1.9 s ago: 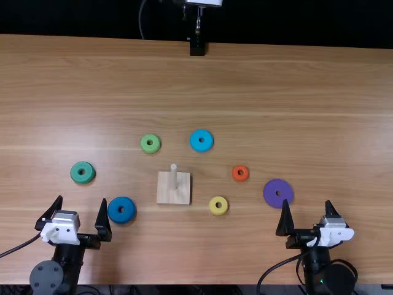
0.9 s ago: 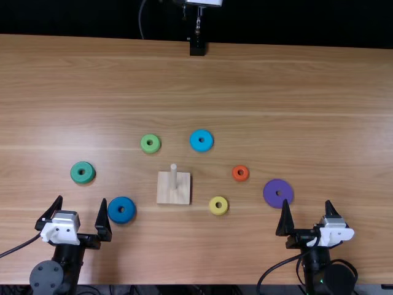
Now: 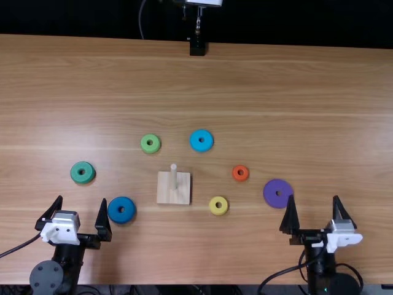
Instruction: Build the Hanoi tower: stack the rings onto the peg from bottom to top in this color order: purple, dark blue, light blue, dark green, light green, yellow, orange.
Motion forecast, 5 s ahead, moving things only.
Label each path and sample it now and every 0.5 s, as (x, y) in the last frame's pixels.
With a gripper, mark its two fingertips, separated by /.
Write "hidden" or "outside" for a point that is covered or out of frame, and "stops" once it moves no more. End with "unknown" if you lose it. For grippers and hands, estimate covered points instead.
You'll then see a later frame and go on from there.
purple ring: (278, 193) (278, 193) (278, 193) (278, 193) (278, 193) (278, 193) (278, 193) (278, 193) (278, 193) (276, 188) (260, 172)
robot's right gripper: (292, 195)/(334, 195) (319, 196)/(371, 196) (295, 168)/(338, 170) (280, 173)/(320, 170) (268, 176)/(304, 175) (260, 180)/(295, 179) (258, 189)/(293, 188) (258, 190)/(292, 189) (258, 191)/(291, 190) (261, 186)/(290, 186) (243, 176)/(274, 169)

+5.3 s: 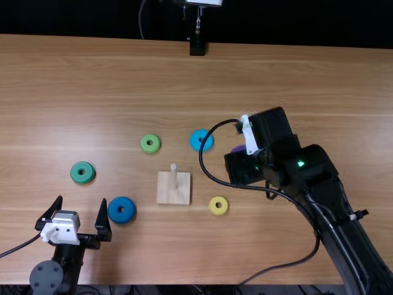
purple ring: (244, 160) (215, 152) (197, 154) (180, 157) (172, 159) (172, 160) (171, 161) (171, 163) (170, 167) (173, 185) (173, 186)
robot's right gripper: (226, 165)/(257, 154) (197, 158)/(228, 143) (176, 167)/(206, 148) (159, 163)/(188, 143) (155, 167)/(184, 148) (155, 167)/(184, 148) (154, 170)/(183, 150) (155, 173)/(183, 153) (150, 176)/(181, 154) (148, 176)/(181, 152) (139, 130)/(175, 109)

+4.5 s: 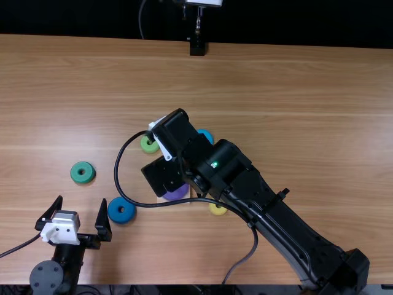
robot's right gripper: (147, 175)/(181, 151) (142, 127)/(179, 107) (226, 97)/(271, 83) (302, 151)/(350, 148) (296, 188)/(340, 185) (295, 197)/(339, 193) (294, 197)/(338, 193) (282, 198)/(322, 196) (280, 200)/(319, 198) stops

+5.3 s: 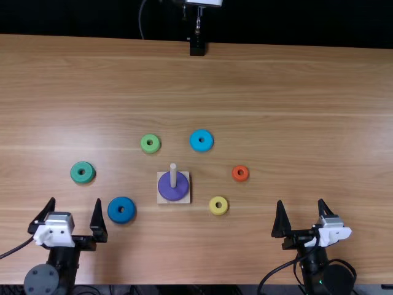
robot's left gripper: (56, 198)/(99, 199) (43, 179)/(91, 184) (49, 175)/(97, 183) (76, 172)/(116, 186) (95, 177)/(131, 193) (97, 185)/(132, 200) (98, 195)/(132, 210) (103, 203)/(135, 219) (103, 207)/(135, 222) (106, 207)/(137, 224) (108, 208)/(134, 222)

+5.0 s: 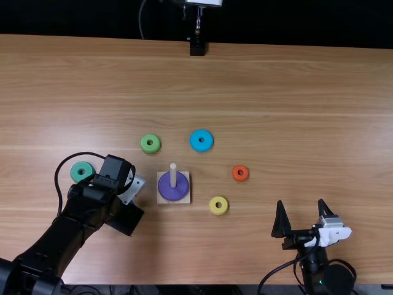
dark blue ring: (122, 210) (125, 206) hidden hidden hidden hidden hidden hidden (173, 176) (173, 179) (173, 183)
robot's left gripper: (108, 208)/(134, 222) (110, 207)/(133, 219) (103, 200)/(129, 212) (108, 176)/(136, 189) (133, 164)/(161, 179) (146, 164)/(174, 179) (152, 162)/(179, 177) (157, 163)/(184, 178) (157, 163)/(184, 178) (154, 161)/(187, 179) (138, 127)/(177, 143)

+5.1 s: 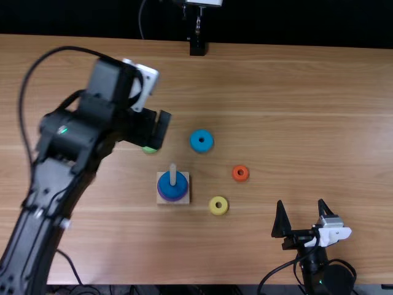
robot's left gripper: (123, 108)/(166, 122) (76, 106)/(124, 117) (40, 168)/(89, 170) (45, 191)/(91, 192) (49, 195)/(93, 195) (49, 195)/(93, 195) (54, 196)/(96, 196) stops
robot's right gripper: (280, 200)/(319, 198) (280, 200)/(319, 198) (280, 200)/(319, 198) (280, 200)/(319, 198) (280, 200)/(319, 198) (280, 200)/(319, 198) (280, 200)/(319, 198) (280, 200)/(319, 198) (280, 200)/(319, 198) (280, 200)/(319, 198) (286, 196)/(327, 193)

